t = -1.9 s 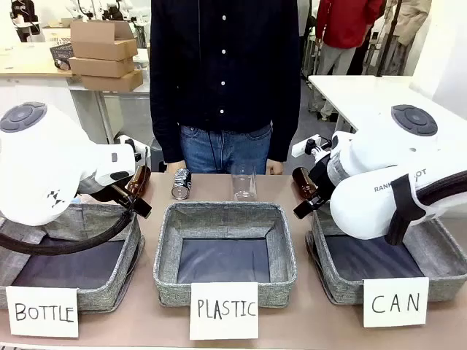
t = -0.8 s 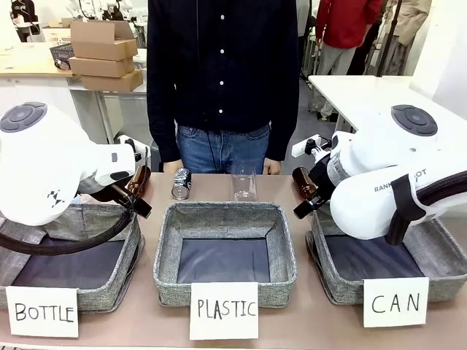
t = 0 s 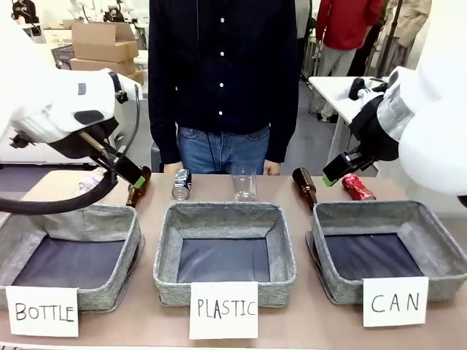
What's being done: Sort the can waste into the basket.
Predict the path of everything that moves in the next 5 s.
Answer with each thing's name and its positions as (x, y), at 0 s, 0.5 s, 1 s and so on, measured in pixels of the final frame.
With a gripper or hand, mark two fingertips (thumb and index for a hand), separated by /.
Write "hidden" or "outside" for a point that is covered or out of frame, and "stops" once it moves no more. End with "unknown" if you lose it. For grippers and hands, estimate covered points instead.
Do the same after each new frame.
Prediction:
brown glass bottle: (138, 185) (138, 185) (138, 185) (162, 156) hidden hidden (166, 131) (87, 241) (62, 262) stops
hand on the left: (181, 177)/(175, 185) (180, 176)/(174, 184) (145, 155)/(131, 162) (173, 150)/(153, 158) outside outside (160, 132)/(145, 150) (98, 224)/(69, 249) (162, 163)/(151, 174) (170, 170)/(164, 178) (167, 176)/(161, 184)
hand on the right: (265, 175)/(271, 182) (264, 175)/(271, 182) (265, 175)/(271, 182) (266, 174)/(272, 182) (266, 174)/(272, 181) (265, 174)/(271, 181) (266, 174)/(272, 181) (264, 172)/(270, 177) (259, 173)/(265, 180) (252, 172)/(258, 178) (251, 171)/(257, 177)
robot's left gripper: (137, 183)/(106, 162) (125, 151)/(120, 146) (96, 130)/(104, 148) (93, 130)/(103, 149) stops
robot's right gripper: (358, 167)/(326, 180) (363, 165)/(347, 156) (390, 156)/(400, 118) (389, 165)/(396, 129) (373, 154)/(350, 136) (382, 164)/(354, 151) (390, 173)/(360, 168) (367, 176)/(340, 174) (364, 186)/(337, 183) (350, 187)/(347, 187) (356, 185)/(341, 183)

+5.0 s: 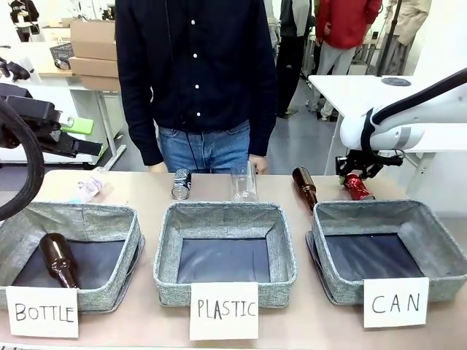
crushed red can: (358, 188) (358, 183) (371, 166) (393, 192) (389, 233) (371, 263) stops
large clear plastic bottle: (244, 185) (244, 185) (246, 186) hidden (221, 1) (225, 95) (219, 257) stops
hand on the left: (167, 176)/(161, 184) (174, 176)/(169, 184) (182, 176)/(176, 184) (181, 176)/(175, 184) (179, 176)/(174, 184) (176, 175)/(171, 183) (171, 173)/(166, 181) (170, 175)/(165, 183) (165, 177)/(160, 185) (164, 177)/(158, 185) (169, 177)/(163, 185)
hand on the right: (251, 171)/(257, 177) (264, 150)/(273, 160) (231, 175)/(257, 184) outside outside (215, 99)/(245, 85) (217, 229)/(234, 245) (241, 157)/(247, 163) (251, 168)/(257, 173) (254, 173)/(261, 178) (257, 169)/(263, 175)
robot's left gripper: (92, 130)/(102, 149) (92, 130)/(102, 149) (92, 129)/(102, 148) (92, 129)/(101, 148) (92, 129)/(101, 148) (92, 129)/(101, 148) (92, 129)/(101, 148) (92, 130)/(102, 148) (92, 130)/(102, 148) (92, 130)/(102, 148) (164, 144)/(145, 157)
robot's right gripper: (356, 185)/(341, 183) (355, 176)/(340, 173) (359, 156)/(347, 148) (384, 199)/(380, 196) (384, 197)/(378, 193) (387, 197)/(379, 191) (385, 168)/(395, 142) (387, 158)/(403, 125) (387, 160)/(402, 129) stops

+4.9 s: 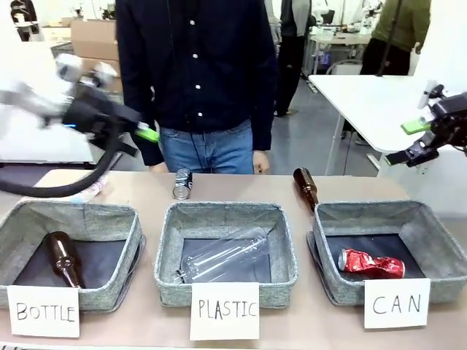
brown glass bottle: (305, 187) (305, 187) (305, 187) (287, 161) (238, 38) (224, 4) (223, 1) (223, 1) (223, 1) (225, 1) (228, 1)
black soda can: (182, 184) (182, 184) (182, 184) (182, 184) (183, 184) (183, 176) (173, 184) (160, 197) (198, 204) (276, 214) (371, 242)
hand on the left: (167, 177)/(161, 185) (175, 176)/(170, 184) (181, 176)/(176, 184) stops
hand on the right: (255, 172)/(262, 177) (264, 155)/(265, 166) (285, 177)/(303, 181) (274, 160)/(299, 166) (235, 33)/(238, 38) (223, 2)/(224, 1) (222, 1)/(225, 0) (223, 1)/(225, 0) (223, 1)/(226, 0) (224, 1)/(227, 0) (225, 0)/(230, 0)
robot's left gripper: (149, 138)/(134, 152) (183, 172)/(158, 180) (191, 181)/(166, 185) (193, 191)/(180, 192) (189, 192)/(186, 192) (193, 182)/(182, 183) (196, 179)/(185, 180) (147, 230)/(149, 225) (161, 207)/(159, 204) (266, 230)/(263, 213) (357, 258)/(360, 241)
robot's right gripper: (387, 160)/(402, 129) (387, 160)/(402, 129) (387, 160)/(402, 129) (387, 160)/(402, 129) (387, 160)/(402, 129) (387, 160)/(402, 129) (387, 160)/(402, 129) (388, 160)/(402, 129) (391, 157)/(405, 127) outside outside

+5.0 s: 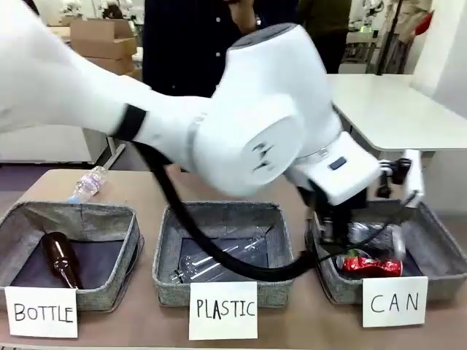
brown glass bottle: (63, 261) (63, 261) (63, 261) (63, 261) (63, 261) (63, 261) (63, 261) (63, 261) (60, 261) (57, 262) (53, 263)
brown glass bottle: (228, 1) (227, 1) (229, 1) (232, 1) (233, 0) hidden hidden hidden hidden (95, 257) (86, 260)
crushed red can: (371, 263) (371, 263) (370, 258) (372, 251) (379, 252) stops
black soda can: (371, 242) (397, 240) (378, 244) (340, 251) stops
hand on the left: (180, 177)/(174, 185) (180, 177)/(174, 185) (180, 177)/(174, 185) (181, 176)/(175, 184) (193, 124)/(191, 132) (213, 29)/(221, 34) outside outside outside (114, 228)/(89, 242) (141, 154)/(131, 158)
hand on the right: (225, 0)/(230, 0) (225, 1)/(229, 0) (226, 0)/(231, 0) (229, 0)/(235, 0) (229, 0)/(235, 0) (227, 0)/(233, 0) outside (257, 169)/(262, 174) (259, 170)/(264, 175) (261, 171)/(266, 176) (257, 173)/(263, 178)
robot's left gripper: (357, 258)/(360, 241) (397, 258)/(400, 245) (390, 255)/(391, 223) (388, 252)/(388, 221) (349, 262)/(346, 234) (273, 236)/(256, 211) (126, 168)/(129, 177) (72, 147)/(100, 163) (83, 152)/(106, 167) stops
robot's right gripper: outside outside outside outside outside (419, 144)/(434, 109) (333, 167)/(335, 134) (311, 161)/(312, 126) (312, 171)/(311, 136) stops

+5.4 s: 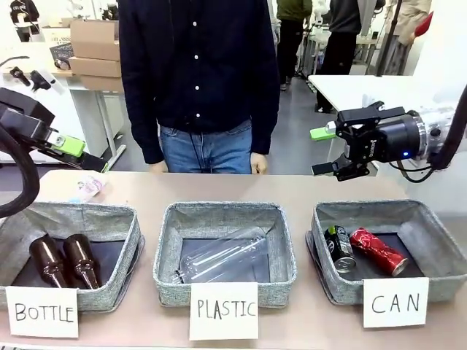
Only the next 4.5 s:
small water bottle with blue cap: (89, 186) (89, 186) (90, 186) (131, 125) (209, 2) hidden (199, 84) (184, 256) stops
hand on the left: (166, 176)/(161, 184) (134, 170)/(119, 170) (107, 172)/(84, 165) (141, 126)/(120, 122) (210, 4)/(197, 0) outside (215, 81)/(191, 89) (210, 232)/(187, 251) (188, 164)/(180, 171) (172, 168)/(167, 175)
hand on the right: (253, 172)/(260, 178) (255, 173)/(262, 179) (258, 174)/(265, 180) (264, 174)/(270, 181) (265, 174)/(271, 182) (266, 175)/(272, 182) (268, 174)/(274, 181) (270, 173)/(276, 177) (263, 173)/(269, 179) (256, 173)/(262, 178)

